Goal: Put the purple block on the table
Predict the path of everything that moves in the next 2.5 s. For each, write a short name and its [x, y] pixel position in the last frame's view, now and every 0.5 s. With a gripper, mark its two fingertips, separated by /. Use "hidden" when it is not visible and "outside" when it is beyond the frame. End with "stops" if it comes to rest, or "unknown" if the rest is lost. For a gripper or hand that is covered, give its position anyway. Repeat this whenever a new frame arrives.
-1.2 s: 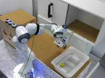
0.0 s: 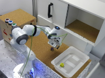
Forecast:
gripper: [56, 45]/[53, 43] [55, 39]/[50, 36] [52, 30]/[47, 28] [52, 28]/[46, 26] [51, 27]/[45, 26] [46, 25]/[40, 23]

